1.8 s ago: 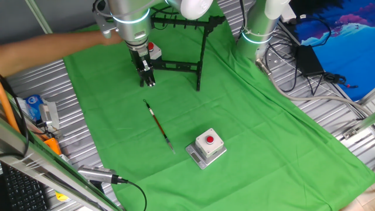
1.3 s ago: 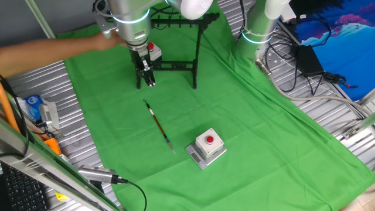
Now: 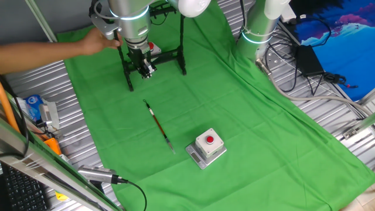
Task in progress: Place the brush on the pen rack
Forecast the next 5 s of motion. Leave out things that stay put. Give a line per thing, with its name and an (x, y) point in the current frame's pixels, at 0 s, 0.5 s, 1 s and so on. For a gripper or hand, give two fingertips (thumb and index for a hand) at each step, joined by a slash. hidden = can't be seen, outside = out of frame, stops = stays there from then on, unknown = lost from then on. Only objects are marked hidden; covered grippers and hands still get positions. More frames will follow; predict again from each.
human hand: (120, 43)/(121, 36) (119, 41)/(120, 35) (118, 39)/(119, 33) (117, 37)/(118, 31) (116, 36)/(117, 30) (117, 38)/(118, 31) (103, 25)/(100, 15) (96, 18)/(91, 8) (107, 30)/(106, 22) (116, 38)/(117, 32) (112, 37)/(115, 39)

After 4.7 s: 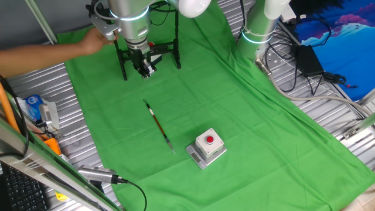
human hand: (116, 38)/(117, 32) (109, 37)/(114, 45) (63, 55)/(73, 57) (48, 58)/(59, 60) outside outside outside outside outside outside outside

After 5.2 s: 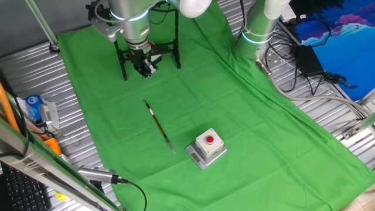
gripper: (145, 78)/(145, 78) (145, 78)/(145, 78) (145, 78)/(145, 78) (146, 78)/(146, 78) (145, 78)/(145, 78) (145, 78)/(145, 78) (145, 79)/(145, 79) (152, 92)/(143, 90) (165, 104)/(145, 103) (174, 113)/(154, 114) (174, 114)/(156, 115)

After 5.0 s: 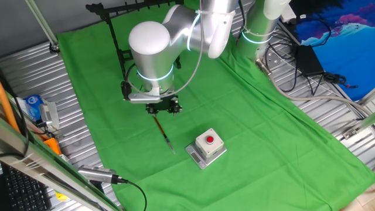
gripper: (174, 114)/(156, 115) (173, 115)/(157, 114) (171, 115)/(159, 115) (172, 114)/(157, 115) (170, 117)/(155, 119) (169, 122)/(155, 126) (170, 124)/(156, 129) (168, 128)/(154, 133) (166, 128)/(157, 132) stops

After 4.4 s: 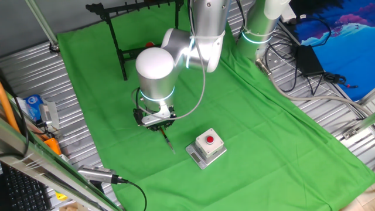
brown calligraphy brush: (160, 127) (160, 128) (161, 128) (161, 128) (161, 125) (159, 115) (157, 106) (155, 106) (154, 104) (154, 101) (154, 100)
gripper: (165, 129)/(159, 131) (163, 129)/(159, 130) (161, 130)/(160, 130) (163, 130)/(161, 130) (161, 125)/(160, 126) (159, 116)/(157, 116) (157, 107)/(156, 108) stops

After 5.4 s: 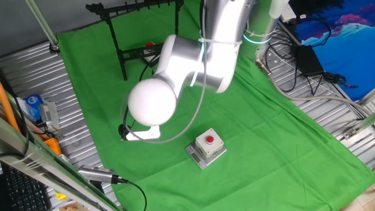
brown calligraphy brush: (155, 98) (154, 91) (150, 74) (148, 63) (148, 57) (146, 52) (145, 49) (143, 47) (141, 45) stops
gripper: (156, 107)/(155, 107) (155, 99)/(154, 99) (154, 82)/(152, 82) (154, 73)/(152, 74) (153, 67)/(151, 68) (151, 62)/(150, 63) (151, 59)/(150, 59) (148, 57)/(147, 58) (147, 53)/(146, 54) stops

